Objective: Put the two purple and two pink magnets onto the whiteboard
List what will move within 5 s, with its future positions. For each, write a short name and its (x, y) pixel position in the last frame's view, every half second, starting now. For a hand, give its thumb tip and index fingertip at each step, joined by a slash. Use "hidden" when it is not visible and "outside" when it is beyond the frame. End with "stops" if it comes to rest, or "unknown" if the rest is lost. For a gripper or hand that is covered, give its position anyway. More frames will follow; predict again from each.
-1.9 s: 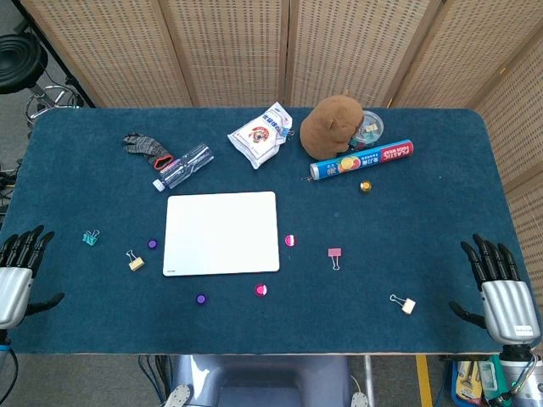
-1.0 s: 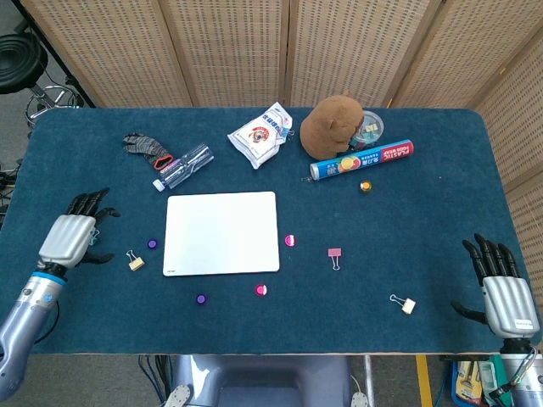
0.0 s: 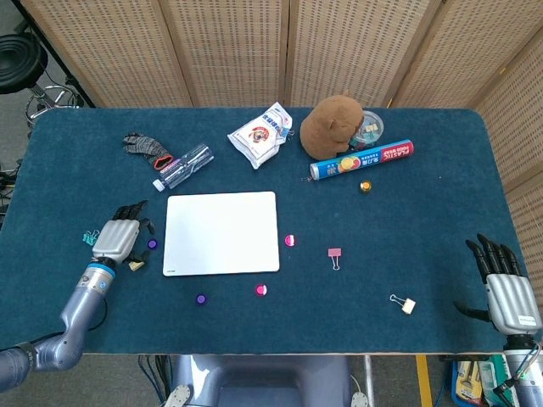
purple round magnet: (153, 244) (153, 244) (153, 244) (152, 244) (150, 243) (163, 223) (182, 219) (182, 227) (182, 227) hidden (182, 227)
left robot hand: (148, 253)/(154, 232) (149, 251)/(154, 232) (152, 251)/(155, 236) (153, 250)/(155, 237) (151, 249)/(153, 237) (163, 231)/(166, 216) (182, 227)/(185, 213) (180, 234)/(183, 220) (182, 235)/(188, 212) (189, 270)/(204, 248) (186, 297)/(204, 277)

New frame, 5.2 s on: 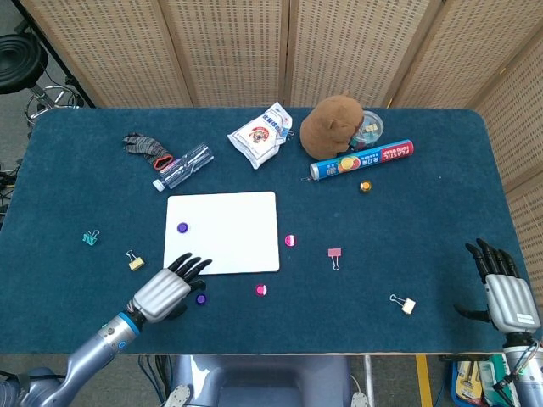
purple round magnet: (201, 299) (201, 299) (201, 299) (198, 296) (193, 290) (188, 259) (190, 250) (185, 248) stops
left robot hand: (185, 307)/(204, 288) (191, 309)/(209, 290) (195, 309)/(211, 293) (194, 304)/(206, 291) (190, 298)/(200, 287) (187, 268)/(195, 255) (191, 259)/(195, 246) (186, 256)/(190, 244) (175, 255)/(185, 213) (131, 261)/(133, 200) (94, 267)/(84, 204)
right robot hand: (454, 306)/(466, 244) (454, 306)/(466, 245) (455, 306)/(467, 244) (455, 306)/(467, 245) (456, 306)/(468, 245) (456, 306)/(468, 245) (456, 305)/(469, 245) (457, 305)/(470, 244) (455, 305)/(468, 244) (438, 299)/(445, 239) (389, 281)/(381, 230)

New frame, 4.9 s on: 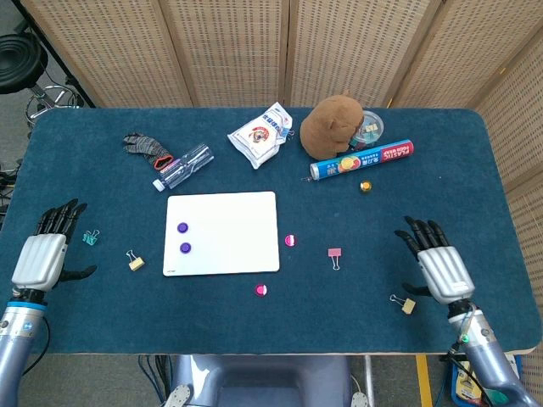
pink round magnet: (290, 241) (290, 241) (290, 241) (290, 241) (290, 241) (290, 241) (290, 241) (292, 242) (283, 236) (253, 221) (247, 222)
left robot hand: (96, 267)/(87, 204) (87, 268)/(76, 204) stops
right robot hand: (402, 285)/(395, 231) (338, 266)/(322, 222) (304, 257)/(288, 224) (297, 253)/(283, 225) (295, 252)/(285, 229) (295, 250)/(288, 232) (294, 249)/(290, 234) (294, 249)/(291, 235) (286, 244)/(282, 229) (256, 229)/(253, 214) (249, 230)/(246, 215)

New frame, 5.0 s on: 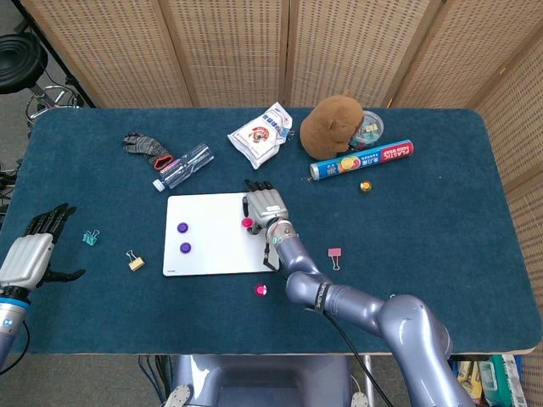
left robot hand: (85, 270)/(76, 207) (87, 271)/(78, 209) (95, 276)/(91, 213) (120, 279)/(126, 216) (164, 294)/(189, 236) (210, 303)/(239, 264) (235, 303)/(260, 277) (246, 302)/(268, 280) (251, 300)/(271, 281) (253, 299)/(271, 282) (254, 298)/(268, 285)
right robot hand: (249, 230)/(246, 215) (251, 219)/(243, 201) (339, 204)/(333, 194) (422, 239)/(428, 215) (468, 276)/(491, 226) (472, 290)/(503, 230) (469, 290)/(499, 231) (467, 290)/(495, 231) stops

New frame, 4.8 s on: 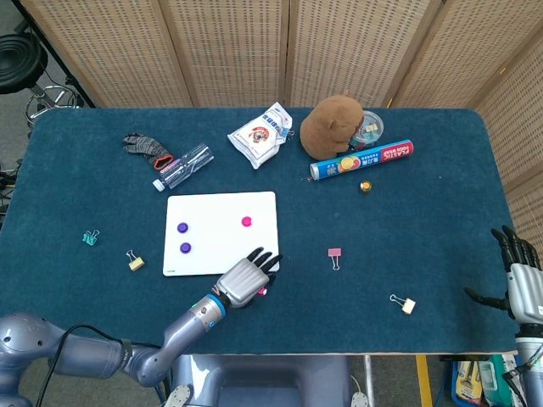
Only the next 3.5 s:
pink round magnet: (260, 290) (258, 292) (255, 282) (252, 259) (252, 244) (250, 240) stops
left robot hand: (255, 298)/(269, 284) (253, 299)/(266, 286) (251, 289)/(262, 277) (250, 267)/(258, 254) (250, 252)/(257, 239) (248, 248)/(254, 235) (248, 248)/(254, 235) (247, 248)/(261, 220)

